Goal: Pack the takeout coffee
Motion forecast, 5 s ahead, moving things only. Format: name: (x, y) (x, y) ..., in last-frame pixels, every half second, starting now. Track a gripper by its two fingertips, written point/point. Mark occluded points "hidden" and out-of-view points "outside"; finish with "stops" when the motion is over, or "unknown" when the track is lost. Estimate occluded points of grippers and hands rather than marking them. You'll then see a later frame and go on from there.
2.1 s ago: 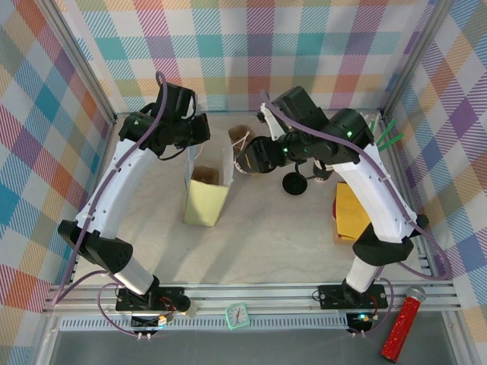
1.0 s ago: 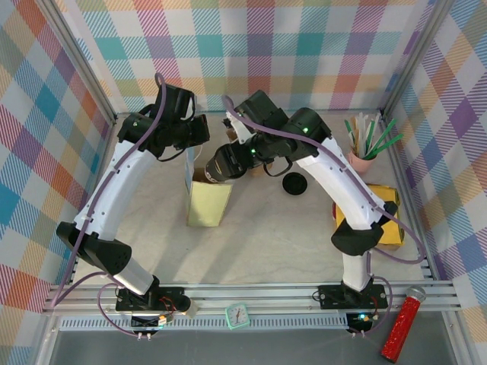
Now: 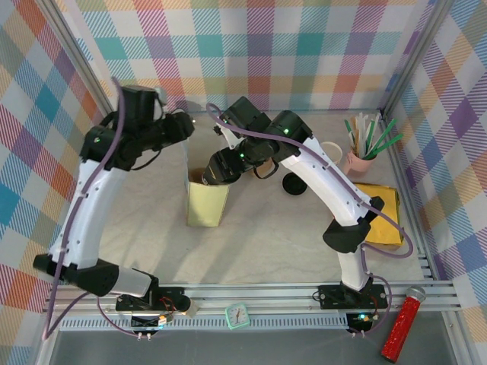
landscape-print paper bag: (208, 186) (208, 186) (208, 186) (223, 190) (238, 193) (240, 194) (240, 193) (240, 193) (241, 194) stops
black lidded coffee cup: (214, 174) (213, 175) (213, 175) (223, 177) (233, 180) (236, 180) (237, 180) (238, 181) (241, 185) (244, 189) (246, 191)
robot's left gripper: (175, 130)/(188, 125) (149, 172)/(159, 165) (171, 193)/(177, 188) (192, 196)/(198, 191) (208, 198)/(214, 193) (213, 199)/(219, 195) (205, 191)/(211, 187) (183, 173)/(189, 168) (201, 163)/(207, 158) (211, 171)/(216, 166) (202, 166)/(211, 159)
robot's right gripper: (218, 171)/(236, 162) (218, 171)/(236, 163) (217, 172)/(235, 163) (223, 175)/(241, 165) (237, 177)/(255, 166) (241, 177)/(260, 165) (237, 176)/(255, 165) (235, 177)/(253, 166) (235, 178)/(253, 167) (237, 183)/(256, 173) (240, 190)/(258, 179)

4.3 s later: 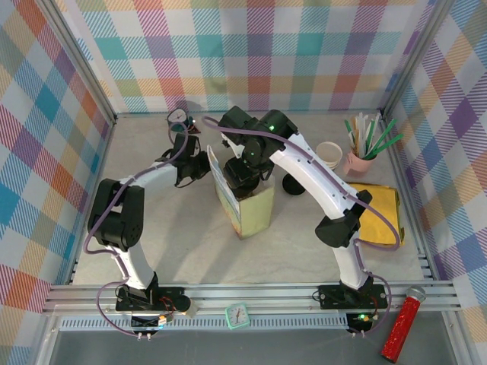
black lidded coffee cup: (243, 188) (245, 190) (247, 193) (249, 195) (249, 195) (249, 195) (249, 195) (250, 196) (250, 197) (251, 199) (253, 200)
robot's left gripper: (211, 167)/(216, 163) (207, 168)/(214, 163) (186, 157)/(201, 146) (172, 156)/(194, 141) (168, 160)/(191, 146) stops
robot's right gripper: (236, 180)/(254, 170) (240, 189)/(258, 179) (240, 191)/(258, 180) (240, 192)/(258, 182) (239, 193)/(257, 184) (240, 192)/(259, 183) (241, 194)/(260, 185) (241, 195)/(259, 186) (241, 196)/(259, 188) (245, 201)/(263, 192) (246, 204)/(264, 195)

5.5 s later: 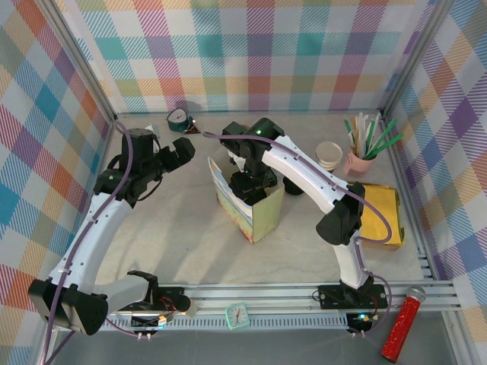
robot's right gripper: (243, 199)/(262, 191) (243, 201)/(262, 193) (246, 206)/(264, 197) (247, 207)/(265, 198) (250, 209)/(268, 200) (251, 209)/(269, 200) (252, 207)/(271, 198) stops

